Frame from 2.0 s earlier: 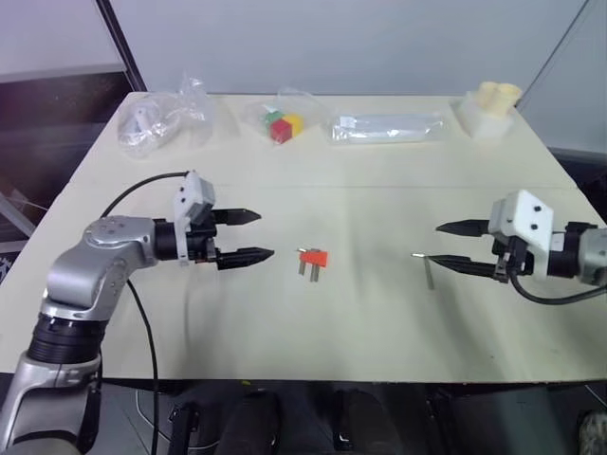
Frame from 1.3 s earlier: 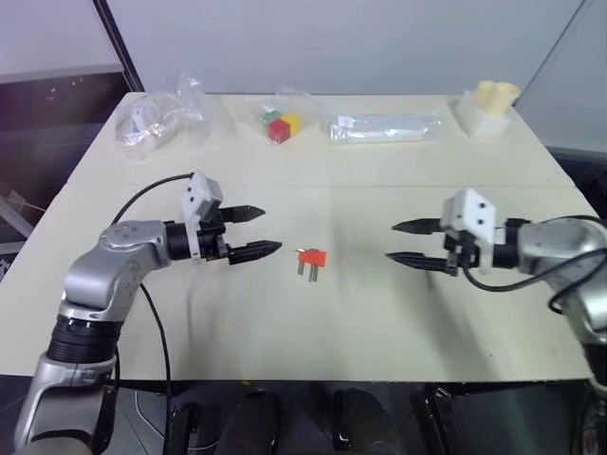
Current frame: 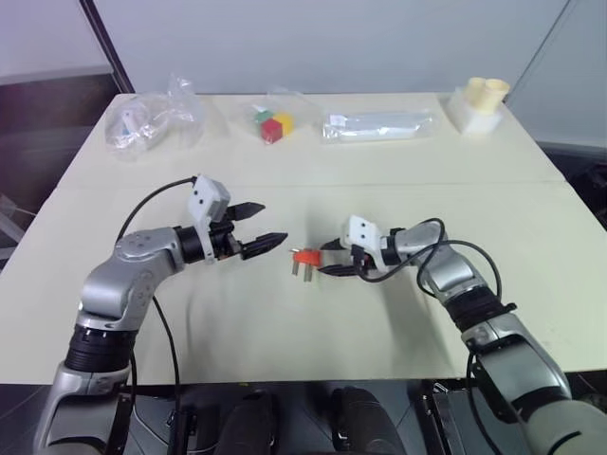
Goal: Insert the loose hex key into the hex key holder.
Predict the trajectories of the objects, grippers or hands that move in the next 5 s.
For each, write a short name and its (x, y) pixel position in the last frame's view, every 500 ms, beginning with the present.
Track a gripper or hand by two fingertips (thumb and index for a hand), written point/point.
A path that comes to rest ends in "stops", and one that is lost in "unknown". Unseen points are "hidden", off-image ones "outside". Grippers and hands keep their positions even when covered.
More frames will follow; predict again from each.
orange hex key holder: (306, 260) (305, 260) (304, 259) (302, 244) (299, 212) (299, 210) (302, 213) (305, 217) stops
left gripper: (267, 206)/(288, 234) (267, 206)/(290, 235) (266, 207)/(290, 236) (267, 206)/(290, 235) (278, 201)/(299, 227) (294, 194)/(308, 220) (298, 194)/(309, 221) (297, 204)/(304, 224) (300, 217)/(302, 223) (300, 214)/(304, 227) (301, 209)/(308, 231)
right gripper: (319, 248)/(317, 270) (314, 249)/(313, 269) (312, 249)/(310, 266) (310, 235)/(308, 252) (309, 203)/(306, 221) (310, 201)/(308, 220) (314, 202)/(312, 221) (317, 205)/(314, 223) stops

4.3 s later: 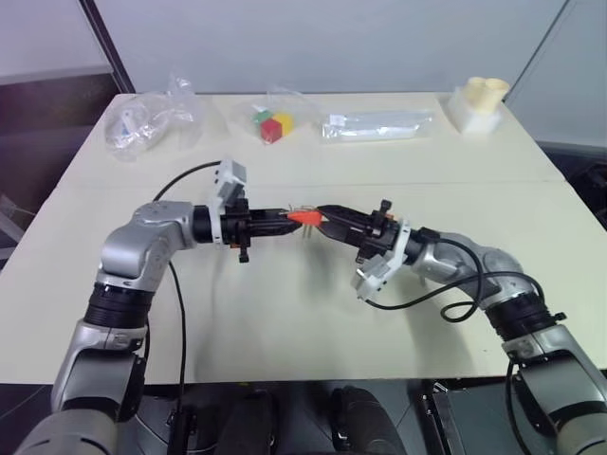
orange hex key holder: (305, 218) (306, 219) (305, 221) (305, 221) (306, 221) (311, 223) (308, 204) (309, 196) stops
left gripper: (300, 218)/(302, 224) (300, 209)/(307, 231) (303, 209)/(309, 230) (303, 217)/(305, 222) (303, 217)/(306, 222) (307, 220)/(310, 225) (305, 202)/(308, 206) (306, 194)/(309, 198) stops
right gripper: (316, 207)/(314, 225) (317, 209)/(315, 227) (316, 210)/(315, 228) (315, 209)/(315, 228) (316, 209)/(315, 228) (320, 193)/(316, 232) (412, 164)/(383, 200) (428, 173)/(395, 205) (424, 224)/(396, 247) (420, 245)/(401, 257) (416, 252)/(409, 257)

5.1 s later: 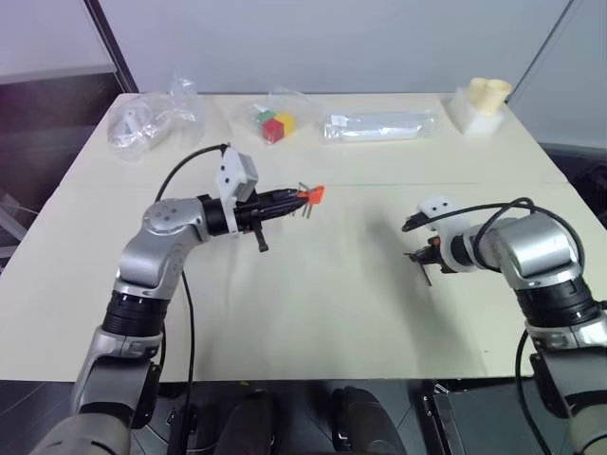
orange hex key holder: (309, 196) (309, 196) (310, 188) (310, 184) (308, 181) (309, 181) (309, 181) (309, 181) (309, 181) (305, 181) (302, 180)
metal hex key: (420, 266) (385, 171) (347, 154) (326, 145) (326, 147) (326, 147) (326, 148) (326, 150) (326, 152) (318, 168) (309, 185)
left gripper: (306, 194)/(309, 199) (306, 194)/(309, 199) (306, 186)/(310, 191) (306, 181)/(310, 187) (305, 178)/(309, 184) (305, 178)/(309, 184) (305, 178)/(310, 184) (305, 178)/(310, 183) (305, 177)/(310, 183) (300, 176)/(305, 182) (295, 174)/(301, 180)
right gripper: (415, 253)/(411, 257) (388, 154)/(384, 156) (352, 132)/(348, 137) (333, 121)/(327, 126) (333, 124)/(327, 129) (333, 124)/(327, 129) (333, 125)/(328, 130) (334, 126)/(328, 132) (334, 127)/(328, 133) (350, 126)/(331, 139) (367, 125)/(334, 146)

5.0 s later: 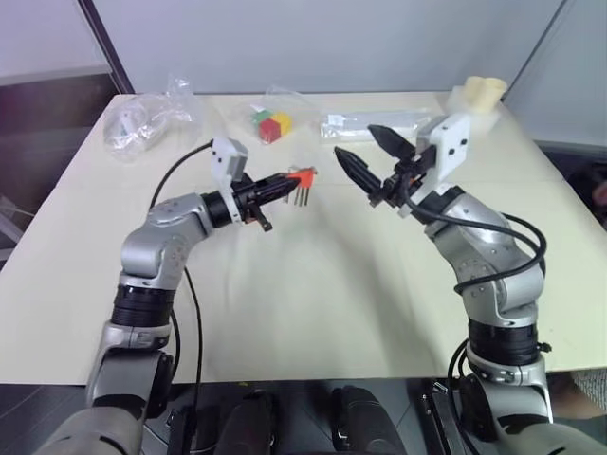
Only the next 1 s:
orange hex key holder: (302, 180) (280, 212) (260, 250)
metal hex key: (309, 185) (286, 213) (264, 246)
left gripper: (295, 174)/(301, 180) (276, 206)/(282, 211) (259, 245)/(264, 249)
right gripper: (367, 125)/(334, 146) (362, 136)/(329, 157) (356, 149)/(323, 170)
human hand: (595, 200)/(593, 193) (556, 176)/(559, 173) (532, 158)/(544, 159)

